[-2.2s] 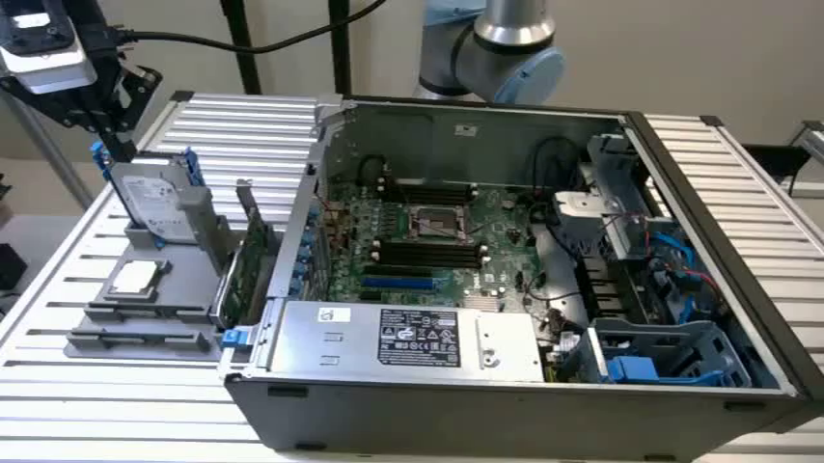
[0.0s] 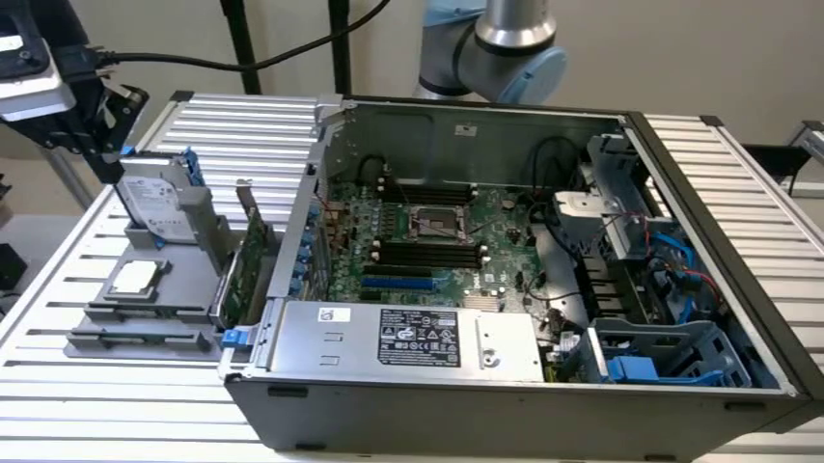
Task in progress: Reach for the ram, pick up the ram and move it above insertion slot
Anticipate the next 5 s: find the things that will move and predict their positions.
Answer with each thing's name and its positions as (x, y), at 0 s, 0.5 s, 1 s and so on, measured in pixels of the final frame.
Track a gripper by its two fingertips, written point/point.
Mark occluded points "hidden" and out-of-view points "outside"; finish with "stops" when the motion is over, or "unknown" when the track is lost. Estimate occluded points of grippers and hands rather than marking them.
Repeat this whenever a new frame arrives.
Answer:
gripper: (115, 175)/(115, 175) (105, 193)/(104, 193) (94, 209)/(94, 209) (87, 219)/(86, 219) (86, 220)/(86, 220) (87, 220)/(86, 220) (87, 220)/(86, 220) (87, 221)/(86, 221) (88, 224)/(87, 224) (89, 227)/(89, 227) (91, 230)/(90, 230)

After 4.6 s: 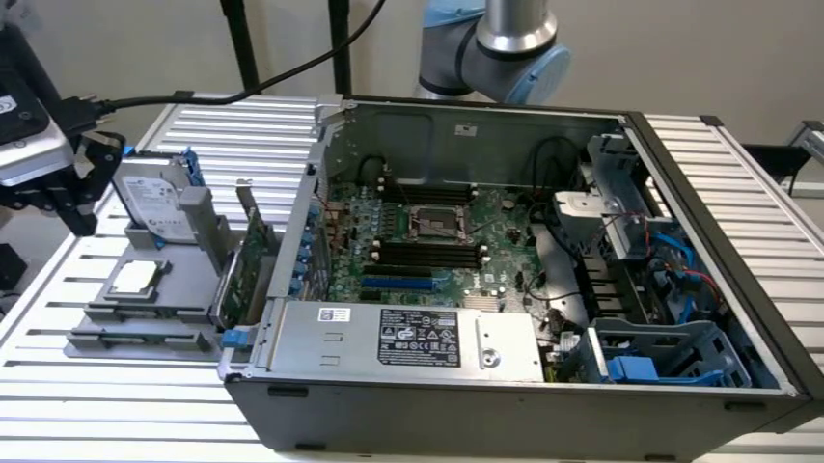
gripper: (90, 227)/(89, 227) (91, 230)/(90, 230) (92, 233)/(92, 234) (94, 236)/(93, 237) (95, 239)/(94, 240) (96, 242)/(96, 243) (98, 245)/(97, 246) (99, 248)/(99, 248) (101, 251)/(100, 251) stops

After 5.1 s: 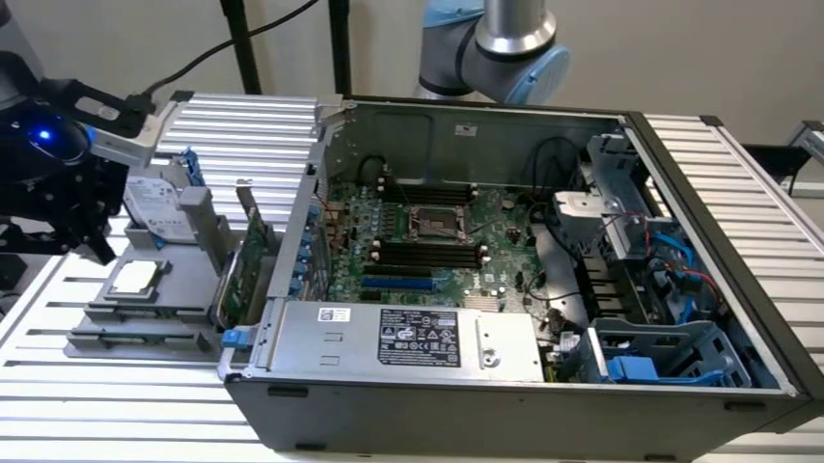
gripper: (104, 257)/(103, 258) (105, 260)/(105, 260) (107, 263)/(106, 263) (108, 265)/(108, 266) (109, 267)/(109, 267) (109, 269)/(108, 269) (112, 261)/(104, 277) (115, 263)/(104, 284) (118, 271)/(106, 292) (119, 280)/(108, 302) (121, 289)/(111, 310)

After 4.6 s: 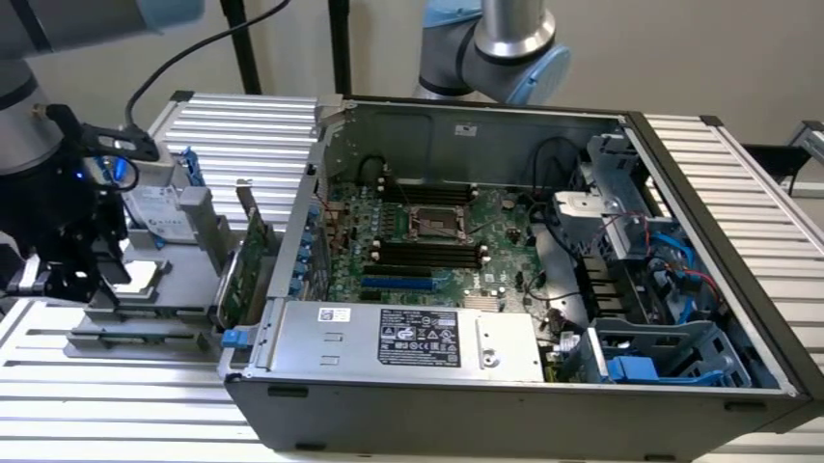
gripper: (120, 282)/(109, 304) (122, 290)/(111, 311) (125, 296)/(115, 318) (130, 303)/(119, 324) (133, 308)/(123, 330) (136, 314)/(126, 335) (140, 319)/(129, 340) (143, 323)/(132, 344) (146, 327)/(135, 348) stops

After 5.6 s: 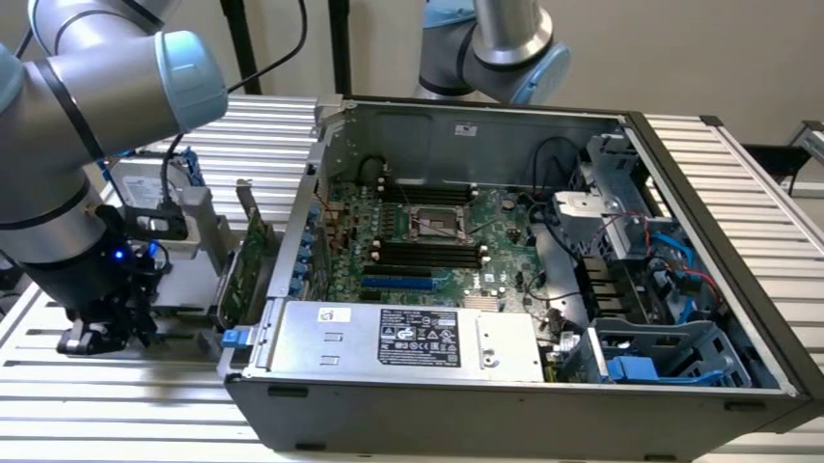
green RAM stick: (136, 338) (136, 338) (136, 337) (136, 337) (136, 337) (135, 334) (131, 330) (121, 321) (111, 311) (103, 298) (100, 284)
gripper: (145, 332)/(138, 345) (145, 333)/(140, 344) (143, 336)/(141, 341) (142, 338)/(141, 341) (142, 338)/(140, 341) (140, 336)/(138, 339) (136, 332)/(135, 335) (129, 322)/(127, 325) (121, 310)/(119, 313) (116, 298)/(114, 301) (111, 284)/(110, 287)

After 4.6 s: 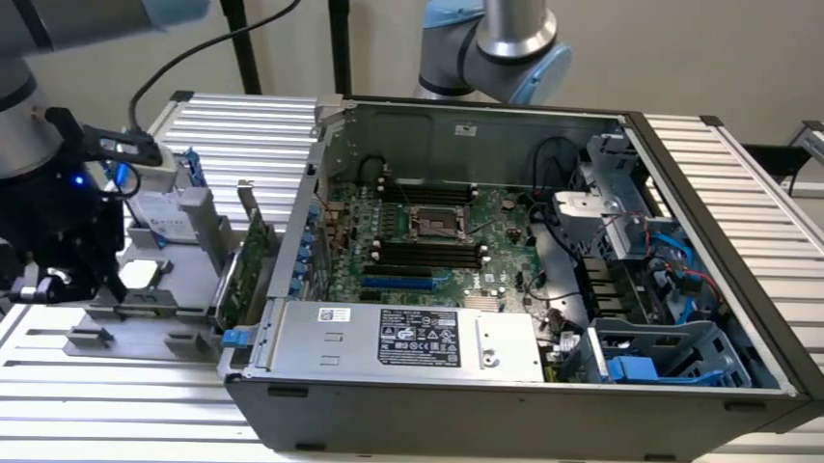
green RAM stick: (102, 296) (100, 281) (100, 267) (102, 252) (112, 234) (122, 217) (141, 205) (167, 197) (192, 189) (218, 181) (247, 175)
gripper: (115, 295)/(113, 298) (110, 281)/(109, 284) (108, 266)/(106, 269) (112, 250)/(111, 254) (123, 233)/(122, 237) (139, 215)/(137, 218) (156, 197)/(155, 200) (178, 183)/(176, 186) (204, 176)/(203, 180) (234, 176)/(233, 180) (266, 174)/(265, 177)

